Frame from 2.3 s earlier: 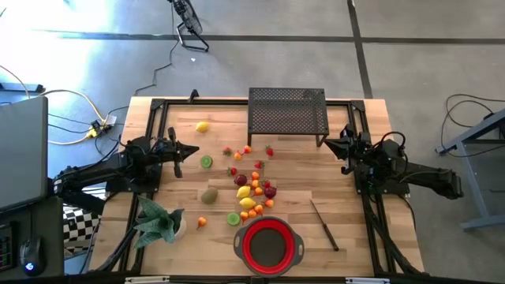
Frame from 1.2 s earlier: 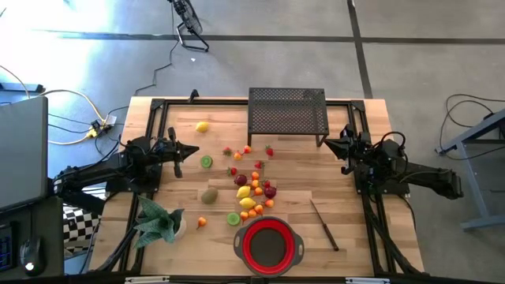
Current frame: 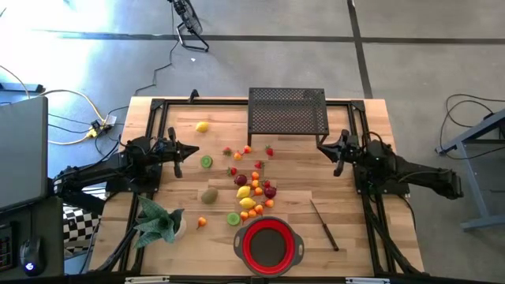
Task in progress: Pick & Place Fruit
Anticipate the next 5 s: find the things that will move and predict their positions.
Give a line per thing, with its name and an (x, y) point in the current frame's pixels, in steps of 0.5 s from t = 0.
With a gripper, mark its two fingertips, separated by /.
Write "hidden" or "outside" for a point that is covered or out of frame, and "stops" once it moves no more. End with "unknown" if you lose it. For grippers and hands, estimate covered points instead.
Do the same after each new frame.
robot's right gripper: (317, 146)/(317, 146) (317, 146)/(317, 146) (317, 146)/(317, 146) (317, 146)/(317, 146) (317, 146)/(317, 146) (320, 141)/(320, 141) (316, 147)/(316, 147) (313, 143)/(313, 143) (301, 145)/(301, 145) (288, 161)/(288, 161) (284, 191)/(284, 191)

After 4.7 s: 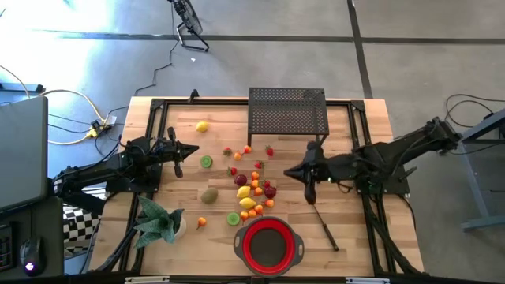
robot's right gripper: (284, 174)/(284, 174) (285, 198)/(285, 198) (295, 208)/(295, 208) (289, 213)/(290, 210) (282, 223)/(289, 208) (283, 228)/(290, 213) (281, 230)/(288, 216) (282, 234)/(289, 220) (281, 234)/(287, 222) (283, 230)/(285, 226) (283, 230)/(284, 229)

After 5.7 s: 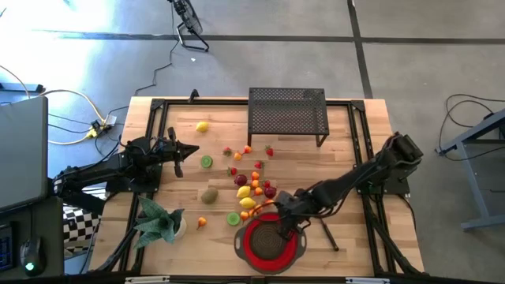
red and gray colander: (270, 243) (269, 204) (273, 167) (274, 133) (275, 108) (281, 100) (287, 98) (292, 96) (287, 98) stops
robot's right gripper: (283, 221)/(283, 221) (285, 190)/(286, 190) (293, 153)/(293, 153) (294, 121)/(294, 121) (295, 98)/(296, 98) (308, 95)/(309, 95) (313, 90)/(313, 90) (312, 96)/(312, 96) (306, 97)/(306, 97) (306, 97)/(308, 97) (308, 88)/(315, 87)

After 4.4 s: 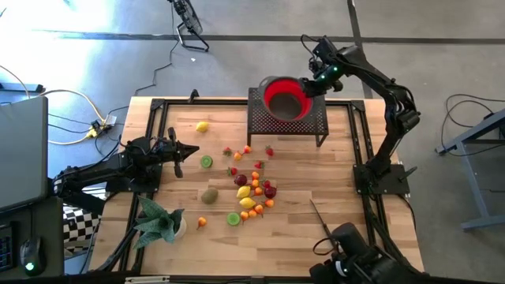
robot's right gripper: (306, 98)/(306, 98) (307, 91)/(313, 90) (321, 78)/(325, 75) (328, 95)/(329, 92) (312, 127)/(312, 127) (310, 151)/(310, 151) (311, 169)/(311, 169) (309, 188)/(309, 188) (318, 196)/(318, 196) (324, 211)/(324, 211) (333, 227)/(338, 223)

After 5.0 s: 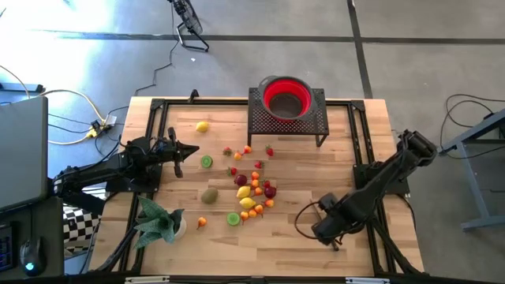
black-handled knife: (325, 226) (325, 226) (325, 226) (325, 226) (325, 226) (325, 226) (324, 227) (321, 227) (317, 219) (315, 199) (319, 177)
robot's right gripper: (333, 227)/(338, 223) (331, 239)/(342, 233) (331, 247)/(340, 240) (334, 250)/(343, 243) (333, 247)/(341, 242) (333, 249)/(340, 245) (334, 249)/(337, 247) (332, 247)/(334, 246) (322, 244)/(324, 243) (317, 218)/(318, 217) (320, 198)/(322, 198)

